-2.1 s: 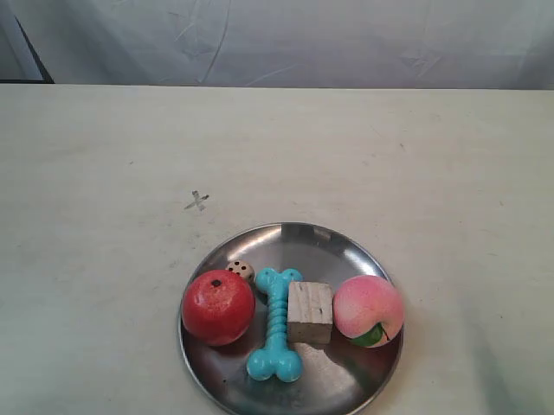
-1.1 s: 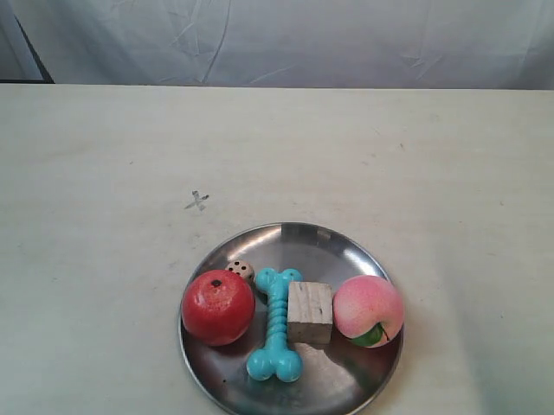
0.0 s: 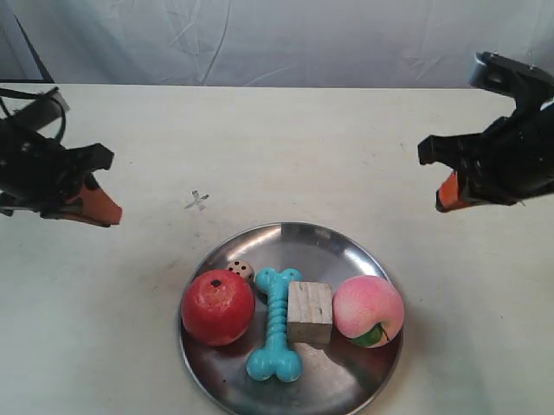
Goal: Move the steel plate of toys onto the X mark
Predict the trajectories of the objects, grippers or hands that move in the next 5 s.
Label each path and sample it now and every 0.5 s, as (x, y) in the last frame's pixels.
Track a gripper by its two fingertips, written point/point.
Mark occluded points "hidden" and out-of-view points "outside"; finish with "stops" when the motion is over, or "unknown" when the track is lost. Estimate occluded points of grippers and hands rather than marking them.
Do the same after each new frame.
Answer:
pink toy peach: (368, 311) (368, 311) (368, 311) (368, 311) (368, 311) (368, 310) (367, 304) (367, 301) (368, 297) (375, 296) (367, 298)
robot's left gripper: (117, 222)/(122, 220) (164, 273)/(186, 268) (178, 266)/(200, 265) (192, 232)/(212, 232) (205, 242)/(224, 248) (212, 250)/(230, 257) (214, 250)/(232, 257) (218, 250)/(236, 256) (221, 253)/(240, 260) (227, 256)/(245, 264) (224, 257)/(235, 263)
robot's right gripper: (443, 202)/(444, 202) (442, 270)/(485, 280) (422, 316)/(462, 334) (393, 357)/(432, 379) (370, 378)/(410, 401) (375, 361)/(414, 386) (378, 351)/(417, 377) (375, 345)/(412, 369) (375, 342)/(413, 365) (375, 352)/(413, 373) (383, 361)/(392, 365)

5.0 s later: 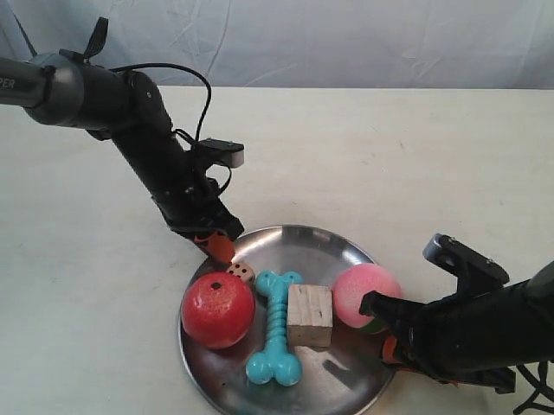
round steel plate: (291, 325) (276, 330) (255, 303) (235, 235) (207, 210) (212, 222) stops
red toy fruit: (218, 310) (204, 318) (182, 297) (168, 239) (148, 218) (154, 226) stops
pink toy peach: (367, 298) (354, 299) (328, 266) (297, 200) (259, 167) (250, 161) (231, 160) (190, 166) (194, 164) (207, 160) (206, 160)
turquoise toy bone: (276, 328) (263, 334) (242, 307) (224, 238) (201, 215) (205, 225) stops
wooden cube: (310, 316) (297, 319) (273, 290) (249, 220) (224, 197) (229, 207) stops
small wooden die: (241, 276) (226, 282) (204, 262) (182, 209) (156, 192) (162, 202) stops
robot's left gripper: (224, 257)/(235, 263) (206, 266)/(209, 268) (191, 253)/(194, 255) (164, 178)/(167, 181) (139, 194)/(143, 196) (129, 193)/(136, 196) (84, 147)/(113, 160) (3, 6)/(3, 6) outside outside outside
robot's right gripper: (383, 361)/(392, 365) (368, 360)/(374, 364) (353, 355)/(357, 358) (321, 208)/(323, 209) (299, 200)/(302, 201) (289, 192)/(314, 200) (308, 182)/(327, 186) (410, 29)/(410, 29) (513, 158)/(514, 158) (532, 156)/(533, 156) outside

